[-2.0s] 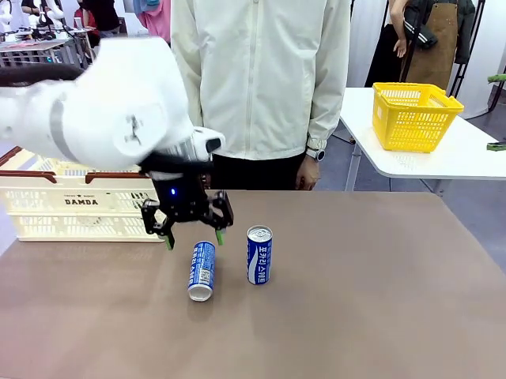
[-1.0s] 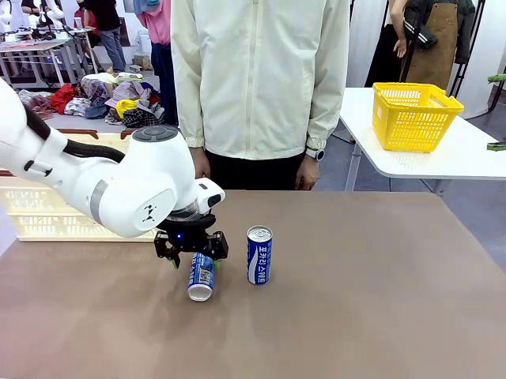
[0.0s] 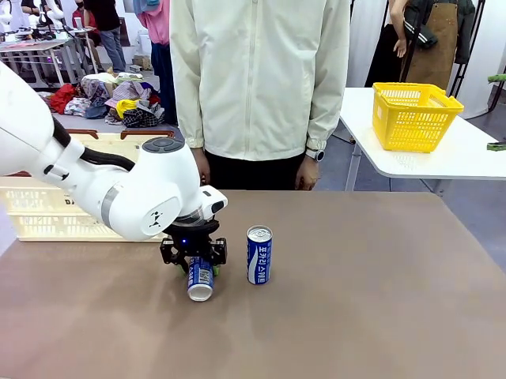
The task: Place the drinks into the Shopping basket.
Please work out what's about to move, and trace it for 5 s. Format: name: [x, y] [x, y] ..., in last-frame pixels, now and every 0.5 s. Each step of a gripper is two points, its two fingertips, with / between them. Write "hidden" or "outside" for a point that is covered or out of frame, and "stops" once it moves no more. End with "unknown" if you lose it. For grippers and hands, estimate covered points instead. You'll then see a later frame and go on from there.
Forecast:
blue Pocari Sweat can: [202, 271] [199, 270] [196, 255] [192, 235] [186, 233] [158, 203] [78, 140] [72, 139] [84, 144] [94, 158] [95, 168]
robot's left gripper: [216, 274]/[187, 272] [209, 277]/[192, 275] [212, 260]/[198, 259] [206, 238]/[191, 237] [207, 243]/[192, 242] [181, 207]/[166, 207] [97, 146]/[83, 147] [98, 145]/[85, 148] [103, 150]/[90, 151] [117, 166]/[106, 167] [118, 175]/[108, 176]

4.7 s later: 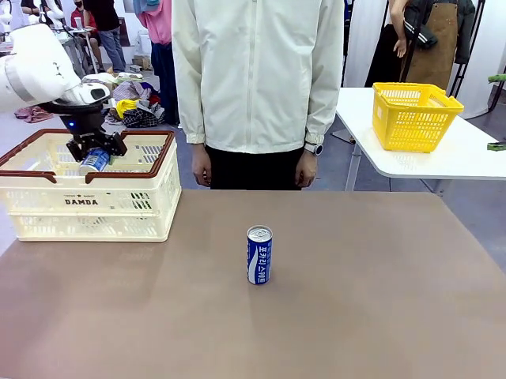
blue Pocari Sweat can: [95, 163] [96, 172] [97, 180] [97, 190] [97, 203] [96, 208] stops
robot's left gripper: [116, 169]/[105, 170] [119, 180]/[109, 181] [117, 187]/[107, 187] [117, 188]/[107, 188] [121, 188]/[102, 187] [121, 176]/[91, 176] [116, 152]/[88, 154] [91, 86]/[72, 106] [42, 105]/[49, 141] outside/[14, 157] outside/[12, 155]

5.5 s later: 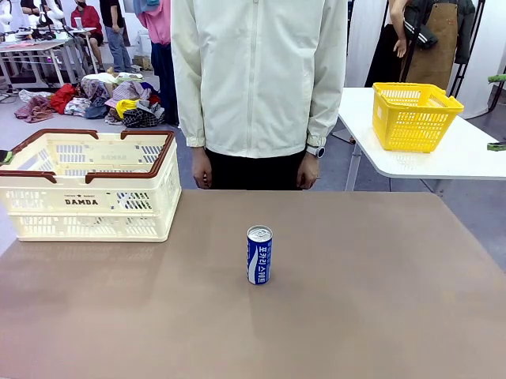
robot's left gripper: outside/[13, 156] outside/[13, 156] [61, 102]/[63, 141] [217, 154]/[181, 170] [244, 177]/[203, 180] [239, 173]/[200, 179] [275, 218]/[231, 212] [278, 220]/[235, 217] [276, 239]/[235, 236] [280, 243]/[240, 241] [284, 248]/[244, 246]

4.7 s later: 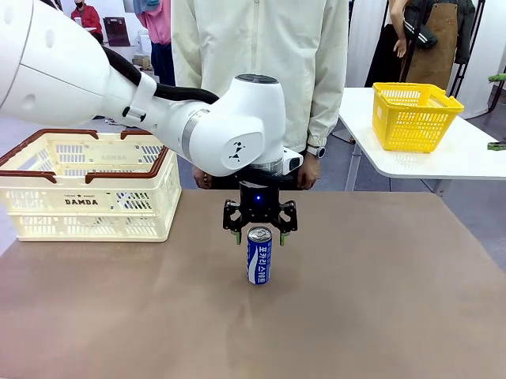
blue Pocari Sweat can: [259, 255] [259, 255] [259, 255] [249, 222] [239, 189] [233, 170] [233, 169] [181, 161] [130, 153] [118, 161] [123, 173]
robot's left gripper: [281, 244]/[242, 242] [284, 253]/[244, 251] [272, 259]/[248, 256] [272, 257]/[248, 255] [260, 197]/[232, 194] [251, 176]/[222, 173] [250, 174]/[221, 171] [143, 93]/[119, 94] [111, 126]/[88, 130] [132, 162]/[110, 167] [137, 171]/[115, 174]

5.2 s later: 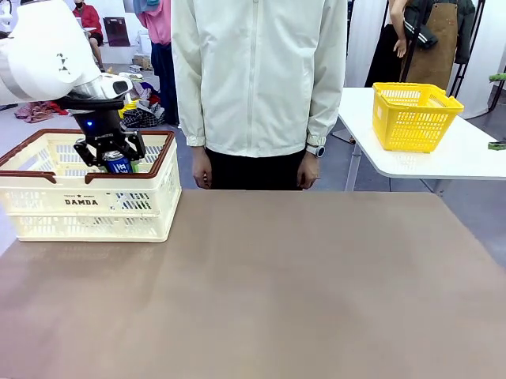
blue Pocari Sweat can: [123, 176] [124, 179] [128, 188] [130, 194] [138, 212] stops
robot's left gripper: [137, 174]/[115, 177] [138, 178]/[116, 181] [142, 187]/[121, 189] [142, 189]/[121, 191] [147, 182]/[113, 186] [141, 155]/[105, 160] [102, 62]/[71, 91] [7, 72]/[15, 123] [27, 110]/[38, 157] [3, 102]/[16, 151] [5, 103]/[18, 152]

